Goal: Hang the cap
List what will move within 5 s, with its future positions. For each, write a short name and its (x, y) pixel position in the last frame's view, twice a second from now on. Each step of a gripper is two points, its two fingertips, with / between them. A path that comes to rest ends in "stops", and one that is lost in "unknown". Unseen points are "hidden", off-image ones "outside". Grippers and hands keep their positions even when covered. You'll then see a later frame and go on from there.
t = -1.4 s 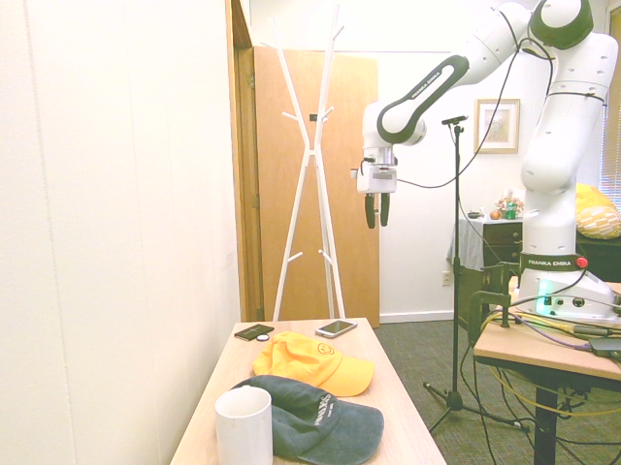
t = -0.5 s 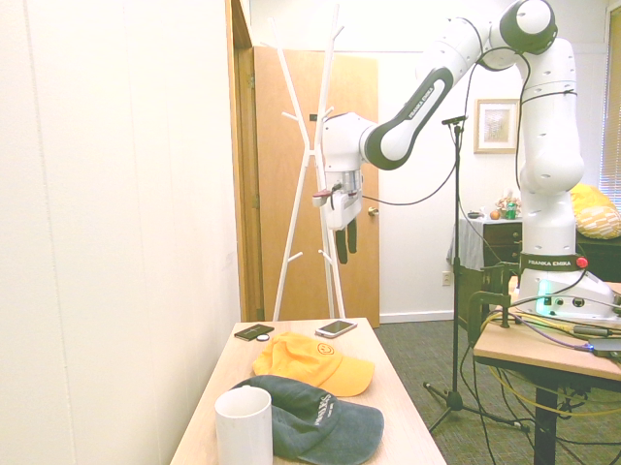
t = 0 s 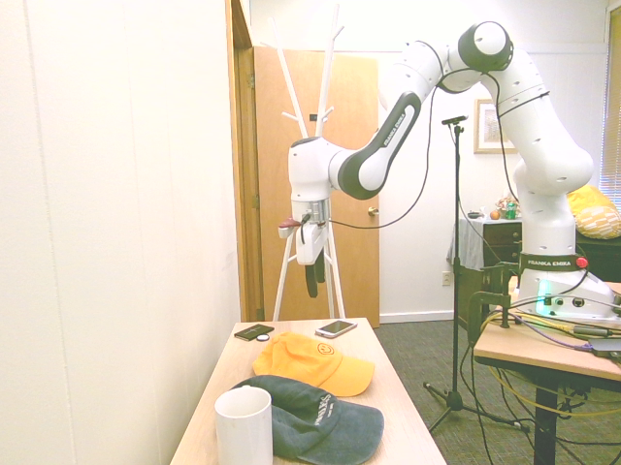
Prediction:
robot gripper: (313, 296)/(321, 283) (299, 315)/(306, 299) (284, 333)/(291, 316) (278, 336)/(284, 324) (278, 330)/(282, 325) (278, 326)/(280, 325) (278, 327)/(282, 323) (278, 327)/(284, 321) (279, 331)/(286, 320) (290, 331)/(298, 313) (299, 344)/(305, 325)

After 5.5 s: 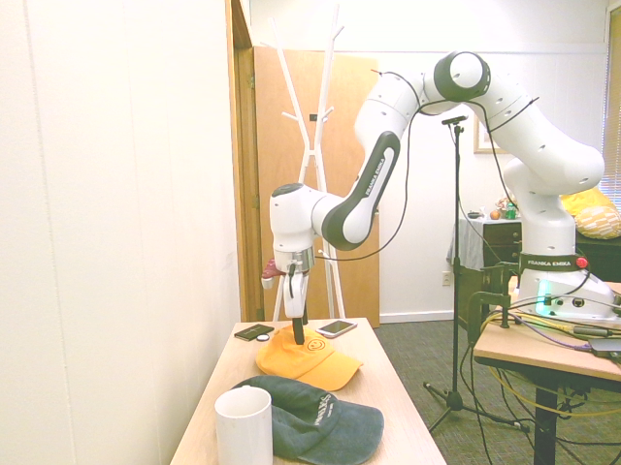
yellow baseball cap: (307, 358) (306, 358) (304, 357) (298, 355) (287, 325) (286, 238) (301, 139) (334, 92) (339, 100) (334, 120) (327, 140)
robot gripper: (300, 344)/(305, 325) (300, 339)/(304, 328) (299, 335)/(302, 330) (293, 329)/(296, 325) (286, 297)/(289, 294) (288, 212)/(291, 209) (302, 122)/(306, 120) (332, 75)/(336, 74) (338, 84)/(342, 83) (335, 104)/(341, 102) (331, 120)/(341, 116)

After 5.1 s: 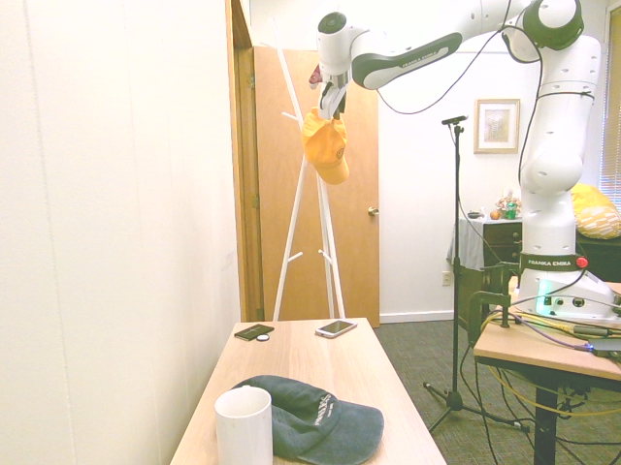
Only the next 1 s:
robot gripper: (329, 120)/(342, 114) (329, 128)/(341, 117) (317, 135)/(332, 134)

